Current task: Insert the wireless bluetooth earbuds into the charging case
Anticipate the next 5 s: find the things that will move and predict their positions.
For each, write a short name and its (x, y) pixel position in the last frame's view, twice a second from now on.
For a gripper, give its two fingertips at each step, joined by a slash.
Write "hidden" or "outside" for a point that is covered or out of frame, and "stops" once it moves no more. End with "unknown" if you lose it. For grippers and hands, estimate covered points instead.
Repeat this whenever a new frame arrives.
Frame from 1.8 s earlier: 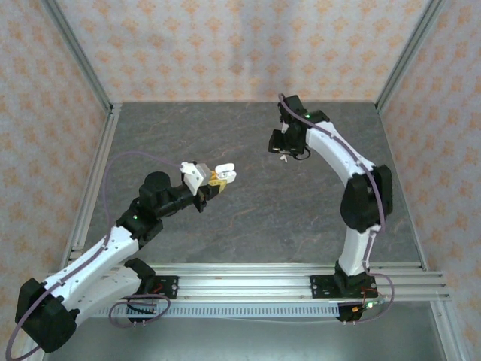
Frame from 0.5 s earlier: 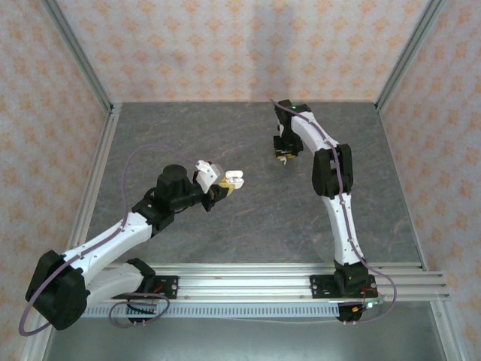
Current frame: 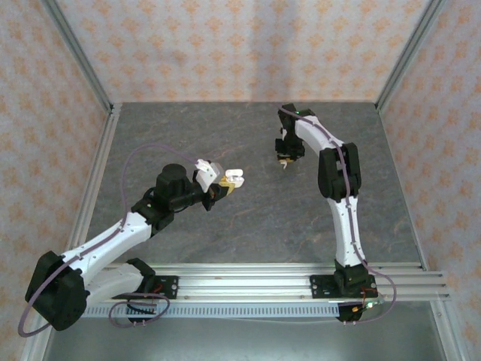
white earbud: (284, 164) (285, 170) (285, 172) (285, 174) (284, 177) stops
robot's right gripper: (282, 161)/(286, 162) (282, 168)/(288, 168) (281, 171)/(289, 173) (281, 171)/(289, 173) (279, 160)/(287, 161) (285, 168)/(290, 168) (287, 176)/(291, 176) (284, 187)/(287, 188) (279, 166)/(286, 167) (279, 175)/(288, 174) (279, 178)/(288, 177)

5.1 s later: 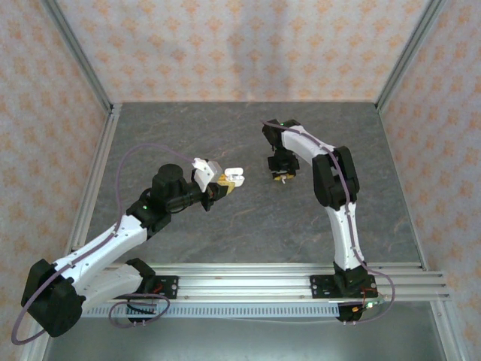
white charging case: (234, 178) (234, 178) (235, 174) (242, 168) (244, 165) (247, 162) (244, 164) (241, 166) (246, 164) (260, 149) (260, 153)
white earbud: (283, 179) (283, 178) (279, 158) (269, 142) (266, 142) (268, 147) (276, 153) (285, 159) (275, 155) (279, 142) (275, 148)
robot's left gripper: (231, 180)/(232, 182) (230, 180)/(232, 182) (231, 176)/(233, 178) (237, 171)/(239, 173) (240, 168)/(241, 170) (242, 165)/(243, 167) (245, 164)/(246, 166) (237, 169)/(238, 171) (241, 167)/(242, 169) (255, 151)/(256, 153) (257, 159)/(257, 161)
robot's right gripper: (280, 178)/(288, 177) (281, 178)/(285, 177) (279, 155)/(281, 155) (270, 137)/(272, 137) (267, 136)/(269, 136) (270, 141)/(272, 141) (283, 148)/(284, 148) (286, 153)/(288, 152) (277, 148)/(278, 148) (280, 134)/(282, 133) (278, 150)/(280, 149)

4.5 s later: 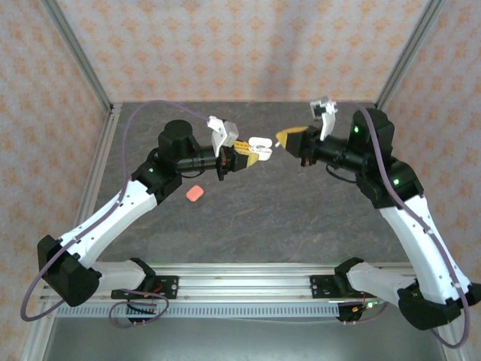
white charging case: (260, 149) (260, 153) (260, 157) (259, 161) (259, 163) (259, 164) (258, 163) (256, 162) (249, 163) (242, 169) (235, 177)
white earbud: (279, 142) (275, 148) (272, 154) (268, 160) (267, 164) (264, 167) (265, 187) (275, 228) (288, 256) (294, 267) (294, 267)
robot's left gripper: (255, 151)/(256, 153) (257, 159)/(257, 161) (255, 163)/(255, 165) (254, 163)/(255, 165) (255, 164)/(255, 166) (254, 165)/(255, 167) (254, 165)/(254, 167) (252, 163)/(253, 165) (248, 163)/(249, 165) (238, 173)/(239, 174) (231, 179)/(233, 181)
robot's right gripper: (281, 135)/(282, 134) (278, 150)/(280, 149) (275, 152)/(276, 150) (270, 157)/(271, 155) (268, 162)/(270, 159) (265, 167)/(268, 161) (263, 170)/(266, 162) (261, 163)/(265, 158) (265, 149)/(273, 146) (293, 203)/(302, 206) (286, 254)/(296, 255)

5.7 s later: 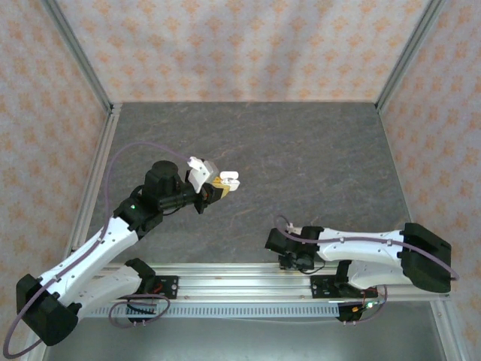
robot's right gripper: (286, 263)/(295, 263) (286, 264)/(296, 265) (288, 266)/(297, 266) (288, 266)/(297, 266) (295, 268)/(300, 268) (297, 256)/(299, 256) (292, 210)/(294, 211) (276, 216)/(277, 218) (266, 205)/(273, 213) (269, 202)/(279, 202) (264, 214)/(273, 212)

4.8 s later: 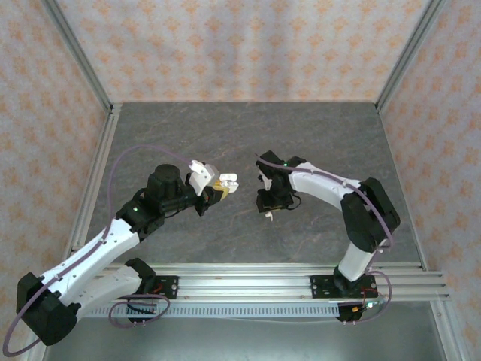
white charging case: (228, 183) (227, 183) (228, 184) (231, 181) (233, 178) (235, 175) (237, 172) stops
white earbud: (269, 216) (271, 216) (271, 215) hidden hidden hidden (243, 171) hidden hidden hidden hidden
robot's left gripper: (225, 186)/(226, 188) (223, 186)/(225, 188) (224, 187)/(225, 189) (226, 184)/(227, 186) (232, 178)/(233, 180) (233, 175)/(234, 177) stops
robot's right gripper: (263, 210)/(273, 209) (265, 216)/(274, 213) (268, 215)/(273, 214) (271, 179)/(273, 179) (257, 163)/(259, 162) (249, 166)/(251, 165) (246, 168)/(248, 167) (242, 171)/(248, 168) (238, 170)/(246, 167) (237, 170)/(247, 167) (238, 167)/(249, 165)

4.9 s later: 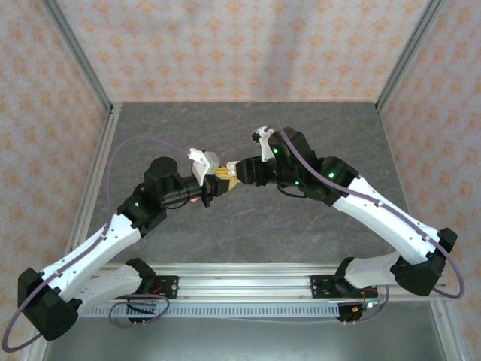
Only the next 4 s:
white charging case: (237, 171) (238, 171) (243, 175) (249, 180) (251, 174) (243, 197) stops
robot's left gripper: (234, 174)/(235, 176) (234, 173)/(235, 175) (239, 178)/(240, 180) (243, 178)/(244, 180) (247, 173)/(248, 175) (241, 194)/(247, 197) (200, 158)/(224, 166) (138, 178)/(165, 176) (147, 173)/(173, 172)
robot's right gripper: (237, 168)/(248, 165) (242, 163)/(252, 162) (243, 153)/(250, 155) (240, 163)/(244, 165) (255, 166)/(263, 168) (304, 176)/(332, 182) (334, 177)/(362, 184) (337, 170)/(362, 181) (336, 161)/(360, 171)

